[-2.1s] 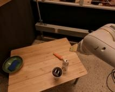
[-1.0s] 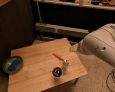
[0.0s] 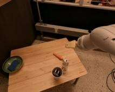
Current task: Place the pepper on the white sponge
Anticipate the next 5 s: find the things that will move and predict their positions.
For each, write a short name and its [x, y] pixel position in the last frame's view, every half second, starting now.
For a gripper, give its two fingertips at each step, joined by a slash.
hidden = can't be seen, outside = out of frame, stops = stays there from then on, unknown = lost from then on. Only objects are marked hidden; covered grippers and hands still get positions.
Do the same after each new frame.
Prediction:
orange toy carrot: [58, 57] [58, 57] [58, 57] [58, 57] [58, 57] [58, 57] [58, 57] [58, 57] [55, 55] [52, 54] [41, 48]
robot's right gripper: [79, 47]/[64, 46] [61, 43]/[47, 48] [57, 44]/[43, 50] [58, 44]/[47, 50] [58, 49]/[50, 56] [56, 53]/[49, 60] [56, 54]/[50, 61] [59, 55]/[53, 61] [57, 57]/[54, 60] [54, 54]/[52, 56] [45, 47]/[43, 49]

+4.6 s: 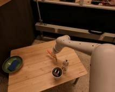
orange toy carrot: [52, 54] [38, 47] [24, 39] [7, 44] [2, 54] [3, 60] [6, 63] [9, 63] [11, 63] [12, 63] [12, 63]
robot's right gripper: [53, 53]/[51, 55] [41, 45]/[39, 47] [23, 40]/[20, 42] [3, 44]/outside [1, 53]/outside [4, 61]/[2, 64] [6, 64]/[4, 68] [9, 64]/[7, 67] [12, 63]/[10, 66] [14, 63]/[11, 66] [15, 62]/[10, 67]

